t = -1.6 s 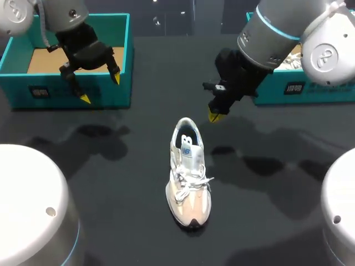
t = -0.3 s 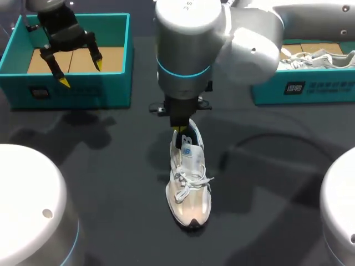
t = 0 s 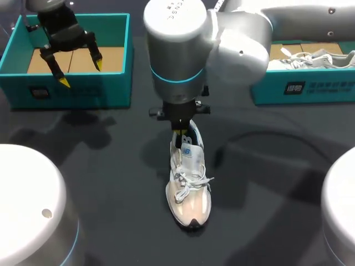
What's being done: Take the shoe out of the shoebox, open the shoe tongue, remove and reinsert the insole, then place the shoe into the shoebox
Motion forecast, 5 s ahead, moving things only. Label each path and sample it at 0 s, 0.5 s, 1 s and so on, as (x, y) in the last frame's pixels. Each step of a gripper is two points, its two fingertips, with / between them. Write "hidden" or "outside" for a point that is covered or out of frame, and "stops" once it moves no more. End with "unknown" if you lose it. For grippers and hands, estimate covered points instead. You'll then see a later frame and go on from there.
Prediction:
robot's right gripper: (179, 133)/(179, 133) (183, 134)/(183, 134) (193, 139)/(193, 139) (194, 147)/(194, 147) (186, 140)/(186, 140) (187, 149)/(187, 149) (181, 141)/(181, 141) (184, 152)/(184, 152) (184, 152)/(184, 152) (183, 153)/(190, 152) (177, 156)/(193, 155)

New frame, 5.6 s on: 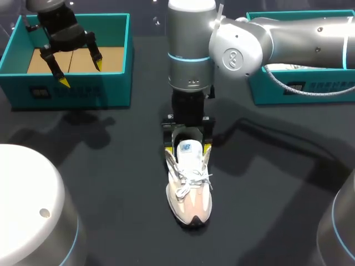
robot's right gripper: (172, 156)/(200, 154) (171, 156)/(201, 154) (177, 158)/(201, 156) (174, 159)/(202, 157) (179, 167)/(204, 165) (190, 185)/(208, 183) (198, 178)/(210, 176) (191, 164)/(198, 163) (188, 156)/(196, 155) (181, 155)/(189, 153) (181, 154)/(189, 152)

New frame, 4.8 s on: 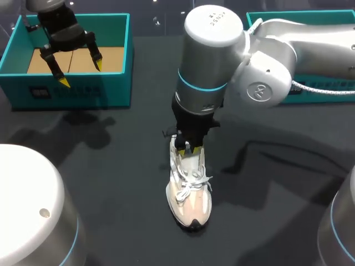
white and peach sneaker: (189, 176) (189, 176) (189, 176) (189, 176) (189, 176) (189, 176) (189, 176) (191, 170) (195, 156) (200, 142) (206, 129)
robot's right gripper: (181, 154)/(189, 153) (179, 146)/(186, 143) (177, 144)/(190, 126) (179, 136)/(179, 111) (182, 135)/(180, 112) (183, 139)/(182, 116) (183, 141)/(183, 122) (184, 139)/(184, 129) (182, 133)/(182, 129) (188, 105)/(187, 101) (190, 97)/(190, 93)

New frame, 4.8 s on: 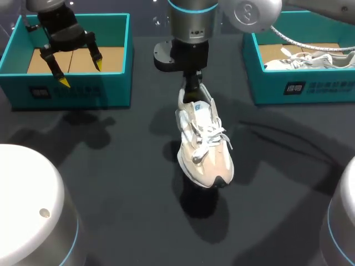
white and peach sneaker: (203, 137) (211, 117) (271, 64) (285, 59) (313, 31) (334, 10) (338, 7) (351, 8) (346, 6) (334, 5) (329, 9)
robot's right gripper: (190, 97)/(189, 93) (203, 78)/(202, 74) (254, 28)/(253, 24) (270, 23)/(269, 19) outside outside outside outside outside outside outside

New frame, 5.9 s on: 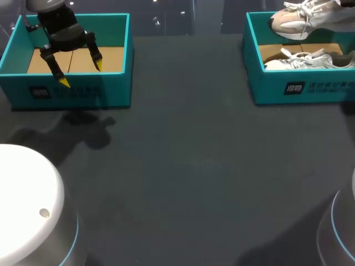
white and peach sneaker: (318, 16) (312, 21) (307, 27) (303, 33) (301, 38) (300, 41) stops
robot's right gripper: outside outside (349, 21)/(354, 20) (343, 27)/(348, 26) (338, 33)/(343, 32) (335, 40)/(339, 39) (334, 45)/(338, 44) (333, 41)/(343, 39) (332, 44)/(341, 42) (328, 44)/(341, 42) (323, 36)/(348, 33)

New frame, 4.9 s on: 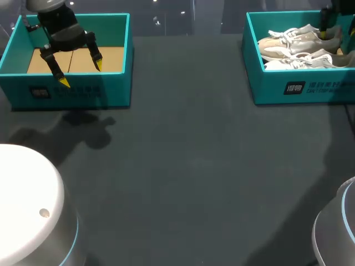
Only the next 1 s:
robot's left gripper: (97, 72)/(70, 86) (97, 72)/(70, 86) (79, 52)/(59, 71)
robot's right gripper: (323, 39)/(348, 36) (323, 26)/(348, 24) (320, 28)/(347, 25)

